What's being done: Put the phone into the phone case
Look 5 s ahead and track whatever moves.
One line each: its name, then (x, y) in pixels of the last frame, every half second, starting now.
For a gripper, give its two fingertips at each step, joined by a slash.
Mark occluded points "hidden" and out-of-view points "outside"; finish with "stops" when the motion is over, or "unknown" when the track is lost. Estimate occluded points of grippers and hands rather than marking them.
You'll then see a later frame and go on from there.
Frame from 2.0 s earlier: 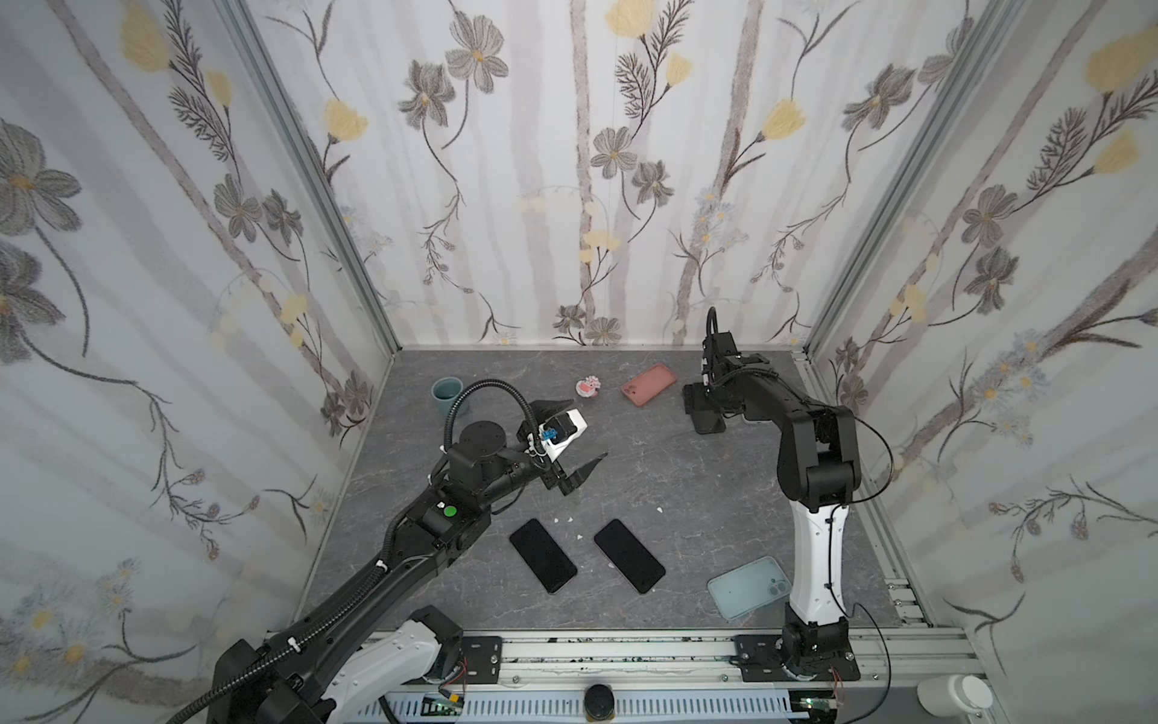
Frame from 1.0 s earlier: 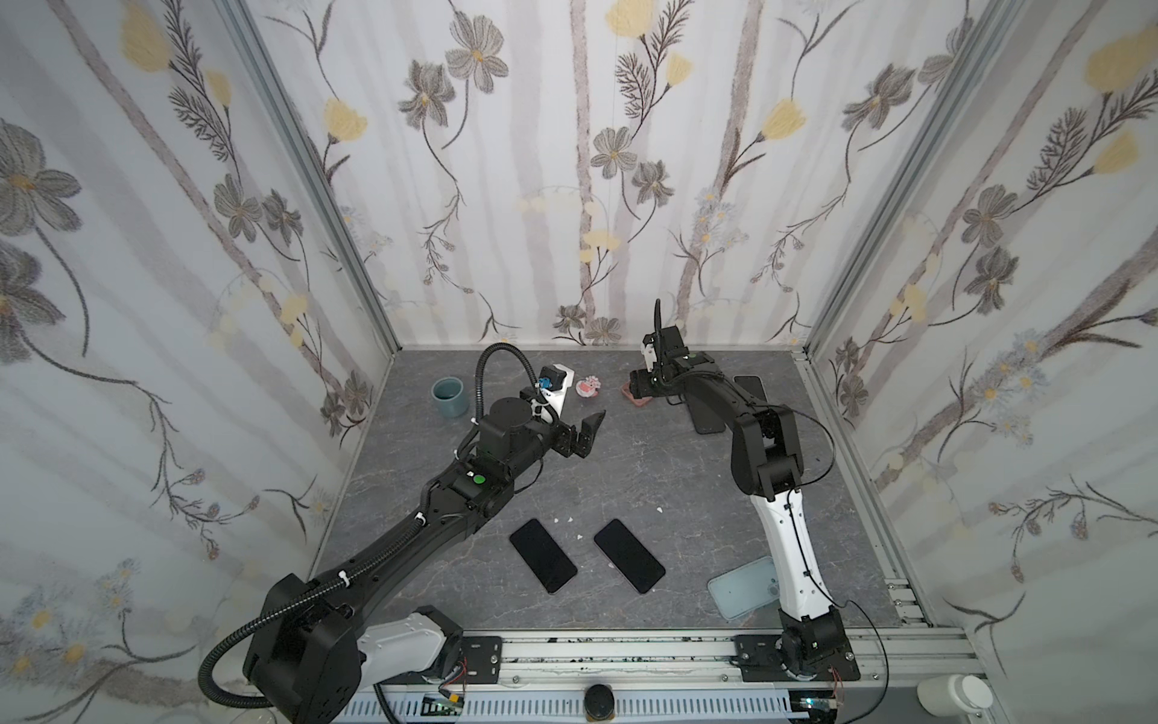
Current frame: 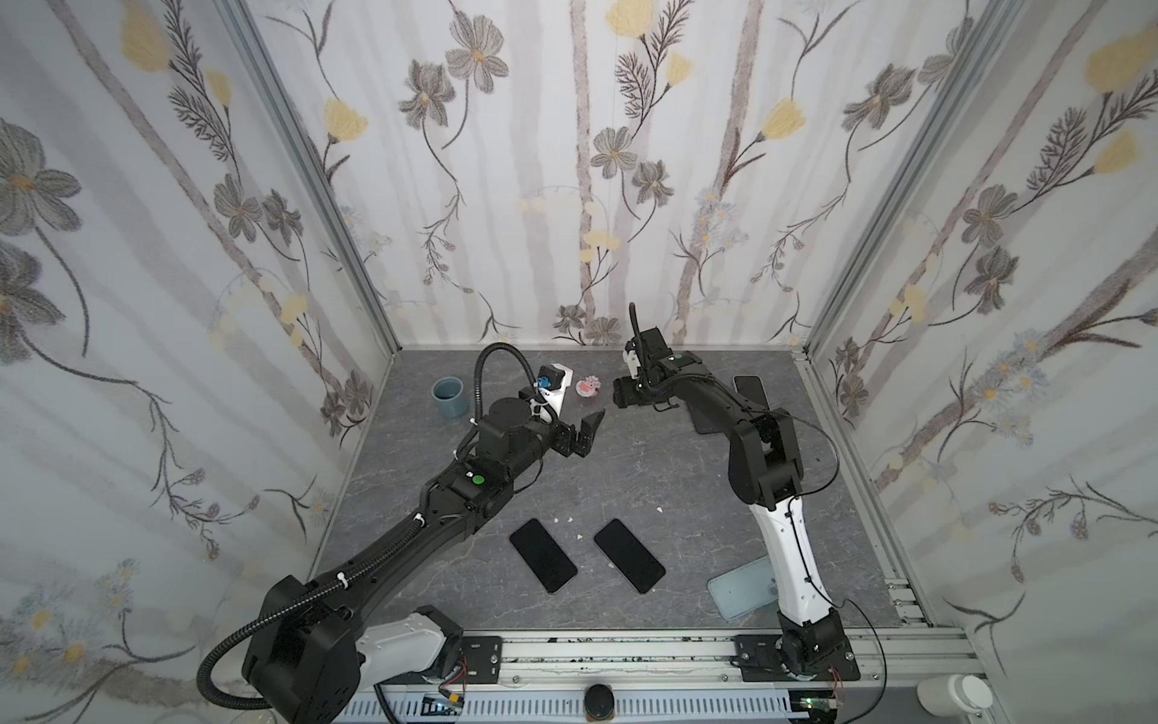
pink phone case: hidden (648, 387) hidden (615, 414) (615, 419) (612, 440) (621, 455) stops
robot's left gripper: (559, 389)/(602, 411) (558, 390)/(601, 412) (558, 390)/(601, 412) (556, 389)/(599, 411) (545, 387)/(590, 406) (533, 384)/(579, 399) (531, 381)/(577, 396) (527, 392)/(573, 406) (523, 432)/(566, 451) (512, 442)/(557, 457) (530, 452)/(573, 458)
robot's right gripper: (616, 398)/(642, 395) (621, 388)/(645, 385) (601, 410)/(624, 405) (562, 419)/(584, 416) (585, 416)/(608, 413) (592, 454)/(615, 447) (603, 471)/(625, 463) (611, 513)/(640, 497) (623, 581)/(653, 554) (619, 575)/(643, 552) (622, 570)/(642, 551)

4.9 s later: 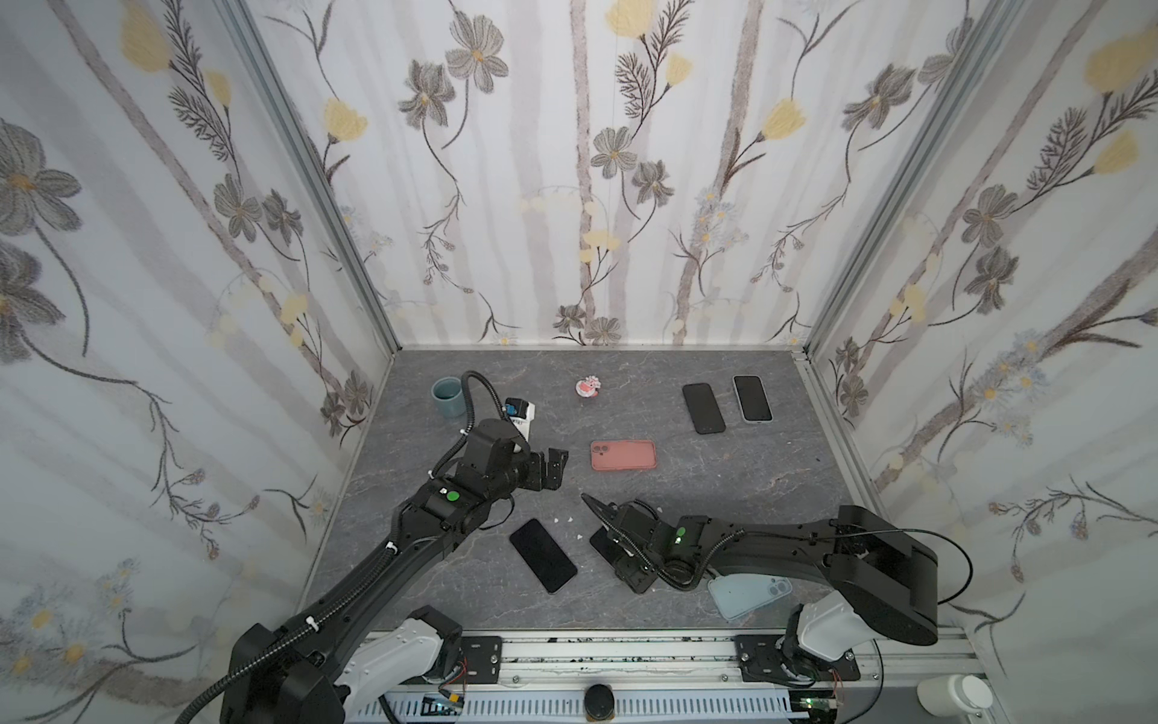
black phone: (624, 554) (624, 529) (625, 507) (627, 502) (620, 463) (610, 405) (608, 383) (607, 384) (618, 379) (649, 364) (666, 375)
robot's left gripper: (523, 449)/(567, 456) (561, 464)/(593, 468) (598, 482)/(614, 481) (610, 486)/(612, 486) (602, 454)/(604, 454) (582, 401)/(583, 401) (573, 381)/(573, 382) (561, 388)/(561, 390) (565, 390)/(565, 392) (535, 365)/(555, 390) (525, 392)/(564, 383)
robot's right gripper: (621, 572)/(641, 553) (628, 550)/(650, 533) (618, 523)/(641, 505) (618, 521)/(640, 503) (604, 490)/(644, 466) (644, 429)/(669, 418) (656, 397)/(657, 384) (669, 400)/(673, 383) (641, 406)/(641, 403) (651, 386)/(651, 385) (690, 377)/(692, 377)

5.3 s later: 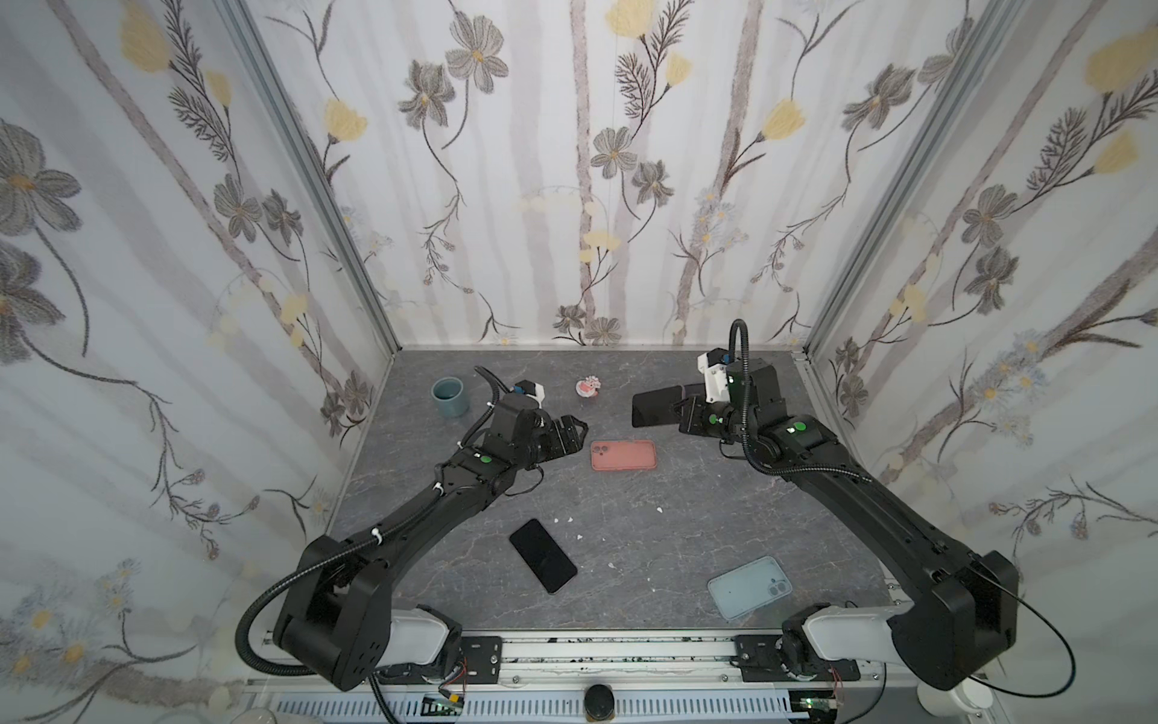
black phone: (662, 405) (634, 434) (626, 442) (623, 446) (624, 452) stops
robot's left gripper: (554, 438)/(586, 427) (584, 450)/(602, 444) (589, 451)/(605, 445) (592, 458)/(604, 452) (589, 459)/(602, 454) (591, 460)/(603, 455) stops
robot's right gripper: (671, 408)/(673, 408) (642, 436)/(644, 437) (642, 438)/(643, 439) (637, 447)/(638, 447) (638, 452)/(640, 453) (641, 456)/(653, 461) (653, 459)/(663, 462) stops

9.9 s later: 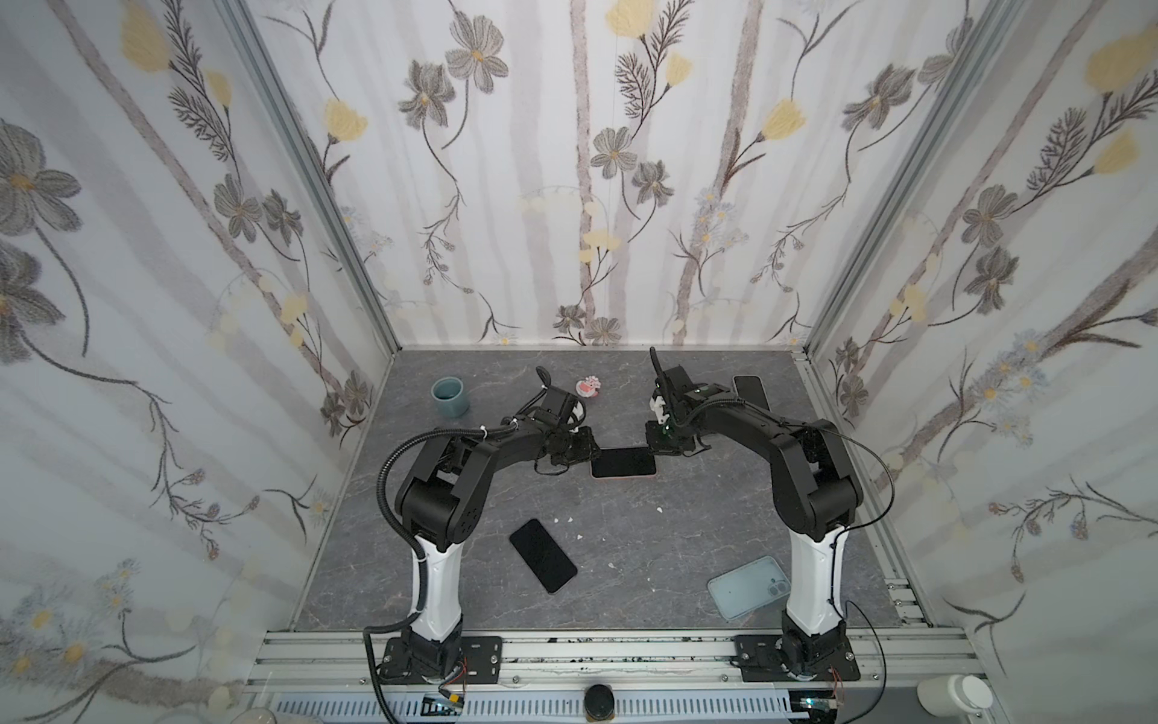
pink phone case: (624, 463) (624, 463) (624, 463) (624, 463) (624, 463) (624, 465) (622, 471) (622, 471) (624, 468) (639, 447) (662, 414)
black phone: (624, 462) (624, 462) (624, 462) (624, 462) (624, 461) (624, 463) (622, 469) (622, 469) (624, 466) (639, 446) (662, 414)
robot's left gripper: (590, 455)/(601, 452) (589, 459)/(598, 457) (589, 459)/(598, 457) (589, 459)/(598, 457) (589, 459)/(598, 457) (589, 460)/(598, 458) (584, 436)/(593, 434) (550, 418)/(571, 417) (512, 426)/(551, 432) stops
robot's right gripper: (650, 451)/(657, 451) (651, 455)/(654, 455) (651, 460)/(654, 460) (651, 463)/(654, 463) (651, 462)/(653, 462) (643, 448)/(646, 447) (629, 445)/(650, 438) (620, 469)/(644, 441) (621, 485)/(639, 456) (639, 456)/(660, 440) (649, 419)/(678, 414)

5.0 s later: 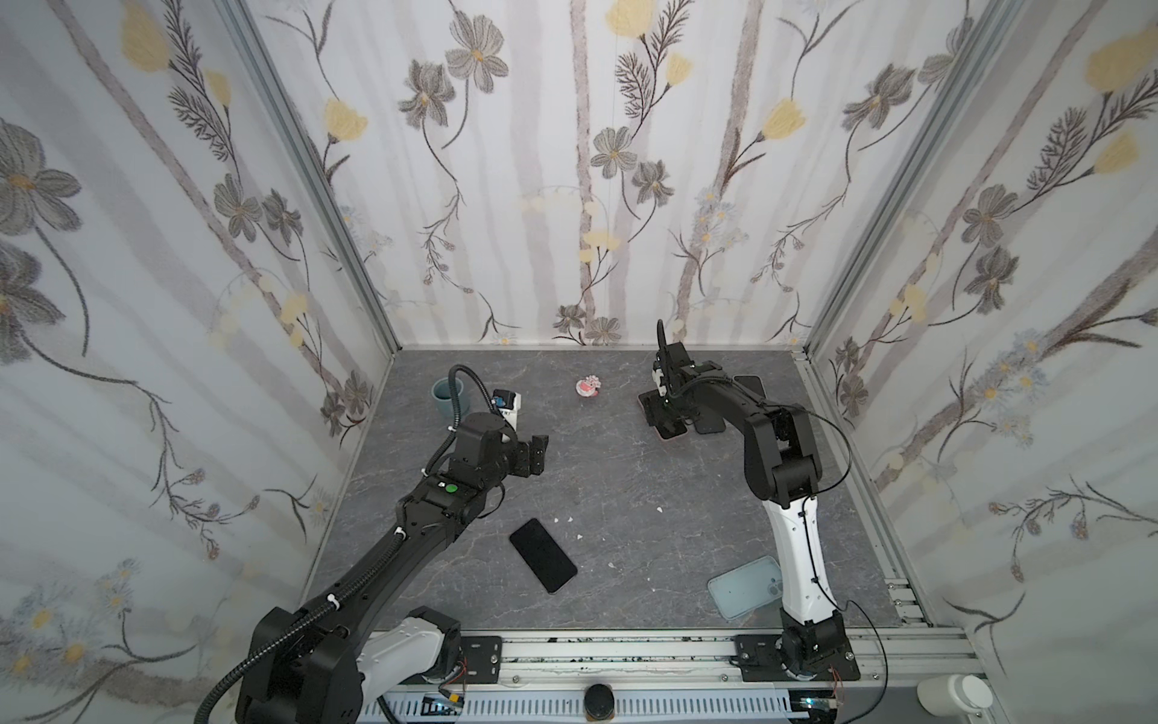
light blue phone case: (749, 586) (749, 586) (749, 586) (749, 586) (733, 562) (715, 534) (672, 516) (624, 507) hidden hidden (622, 505)
robot's left gripper: (508, 433)/(546, 440) (509, 433)/(547, 439) (580, 451)/(608, 480) (605, 454)/(627, 497) (605, 447)/(629, 491) (589, 434)/(619, 476) (533, 414)/(577, 439) (512, 412)/(558, 429) (462, 407)/(515, 409) (421, 420)/(477, 412) (423, 421)/(479, 414)
robot's right gripper: (649, 419)/(678, 414) (644, 403)/(682, 400) (697, 468)/(729, 485) (731, 539)/(761, 565) (736, 542)/(765, 568) (698, 509)/(725, 526) (585, 477)/(613, 478) (566, 510)/(591, 501) (528, 538)/(557, 511) (527, 572)/(559, 542) (533, 574)/(562, 548)

